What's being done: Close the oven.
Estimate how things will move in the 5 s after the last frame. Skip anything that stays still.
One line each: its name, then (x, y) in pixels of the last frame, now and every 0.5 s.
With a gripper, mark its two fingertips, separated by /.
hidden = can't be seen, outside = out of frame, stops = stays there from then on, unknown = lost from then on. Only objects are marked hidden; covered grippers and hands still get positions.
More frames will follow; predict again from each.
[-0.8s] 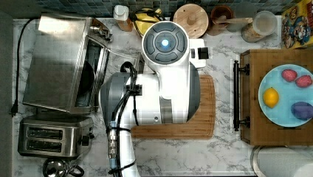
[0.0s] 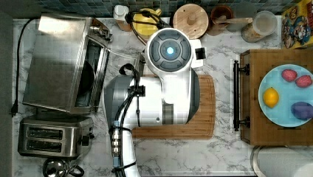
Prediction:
gripper: (167, 64)/(163, 61) (164, 73)/(160, 70) (161, 82)/(157, 81) (156, 86)/(152, 85) (152, 89)/(148, 88) (149, 95)/(146, 94) (147, 91)/(144, 90) (144, 90)/(140, 90) (143, 90)/(140, 90) (141, 90)/(138, 89) (136, 87)/(132, 86)

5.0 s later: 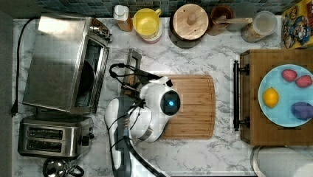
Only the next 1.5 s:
glass toaster oven door: (116, 82) (110, 80) (97, 77) (90, 76)
gripper: (136, 87)/(132, 86) (123, 80)/(119, 79) (100, 76)/(95, 75) (79, 73)/(74, 72)

